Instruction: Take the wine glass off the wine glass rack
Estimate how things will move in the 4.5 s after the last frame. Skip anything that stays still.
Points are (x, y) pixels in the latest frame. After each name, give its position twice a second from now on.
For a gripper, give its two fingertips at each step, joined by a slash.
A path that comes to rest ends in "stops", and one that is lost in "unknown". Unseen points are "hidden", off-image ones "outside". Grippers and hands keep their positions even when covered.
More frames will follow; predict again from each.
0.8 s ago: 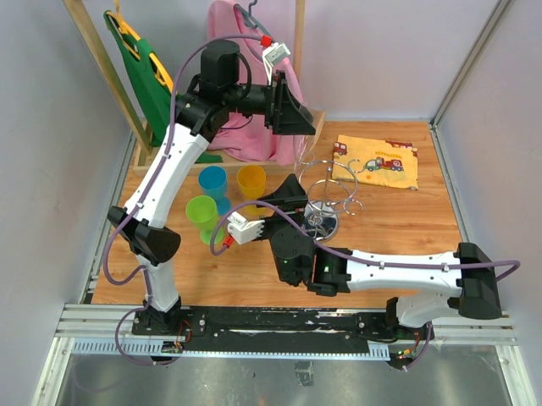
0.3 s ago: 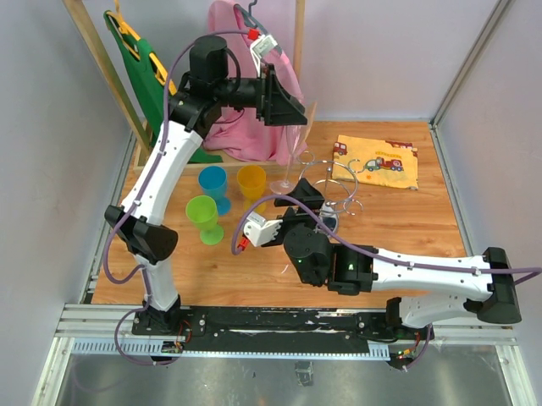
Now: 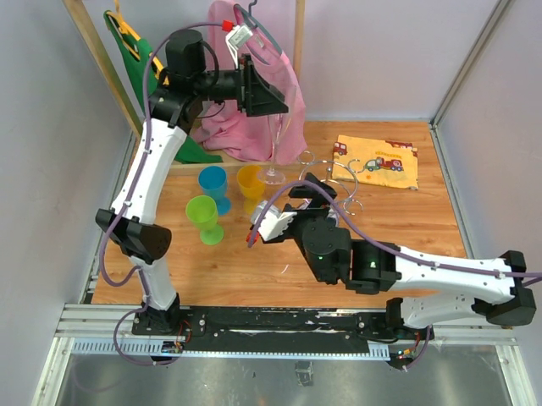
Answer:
clear wine glass: (279, 130) (260, 149) (246, 170) (247, 193) (247, 198) (249, 214) stops
robot's left gripper: (284, 100)/(288, 107) (264, 106)/(271, 116) (250, 151)/(261, 166) (249, 167)/(263, 181) (242, 174)/(257, 185) (246, 193)/(260, 205) (244, 191)/(259, 202) (245, 193)/(259, 203) (244, 193)/(260, 203) (244, 192)/(264, 207)
robot's right gripper: (287, 203)/(307, 173) (321, 151)/(365, 130) (369, 116)/(416, 114) (366, 128)/(405, 133) (362, 133)/(398, 141) (366, 137)/(398, 151) (361, 140)/(392, 154) (360, 140)/(391, 155) (359, 145)/(390, 159) (361, 146)/(392, 160)

